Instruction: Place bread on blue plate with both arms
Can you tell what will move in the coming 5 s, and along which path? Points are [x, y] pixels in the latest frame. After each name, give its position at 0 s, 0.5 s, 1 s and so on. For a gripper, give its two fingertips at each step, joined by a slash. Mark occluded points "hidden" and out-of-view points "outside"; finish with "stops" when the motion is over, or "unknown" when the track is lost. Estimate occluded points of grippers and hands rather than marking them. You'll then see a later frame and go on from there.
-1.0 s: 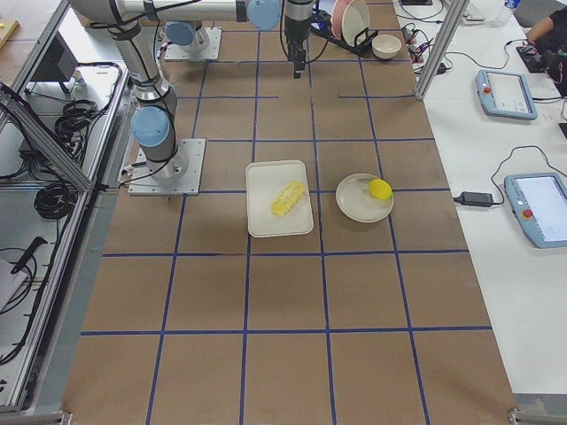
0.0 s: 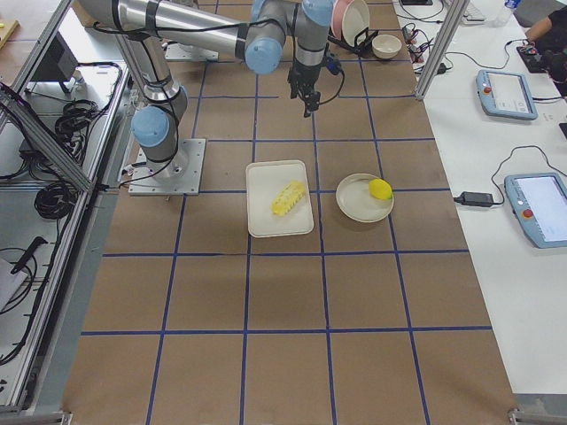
yellow bread: [288, 197] [288, 197] [288, 197] [288, 197] [289, 181] [290, 164] [292, 130] [295, 87] stops
blue plate: [321, 12] [321, 12] [321, 12] [321, 12] [321, 12] [321, 12] [321, 12] [320, 12] [318, 11] [312, 25] [302, 53]
right gripper: [307, 116]/[313, 109] [305, 144]/[307, 136] [304, 171]/[302, 163] [303, 199]/[296, 190] [305, 181]/[299, 173] [307, 162]/[302, 156] [308, 128]/[304, 122] [308, 85]/[304, 79] stops

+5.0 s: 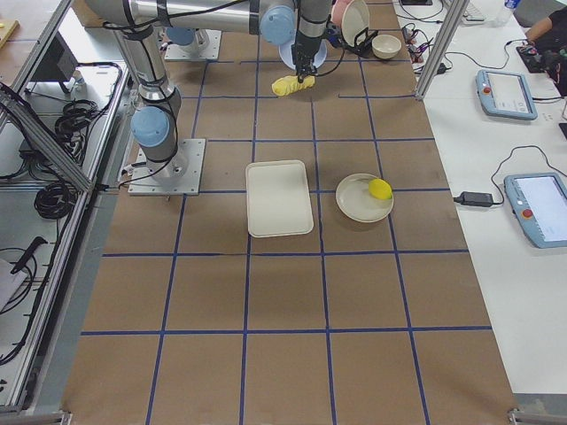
yellow bread: [293, 85] [294, 83] [296, 81] [297, 80] [302, 83] [308, 86] [313, 89] [317, 92] [321, 94] stops
blue plate: [302, 51] [306, 65] [310, 78] [314, 92] stops
right gripper: [305, 83]/[301, 78] [306, 81]/[302, 76] [307, 80]/[304, 74] [308, 78]/[305, 73] [314, 81]/[310, 76] [320, 85]/[315, 80] [325, 87]/[320, 81] [330, 87]/[324, 81] [334, 88]/[329, 81] [321, 90]/[321, 84] [305, 94]/[311, 87]
left gripper: [303, 37]/[303, 34] [306, 51]/[306, 49] [309, 64]/[309, 65] [313, 78]/[313, 80] outside outside outside outside outside outside outside

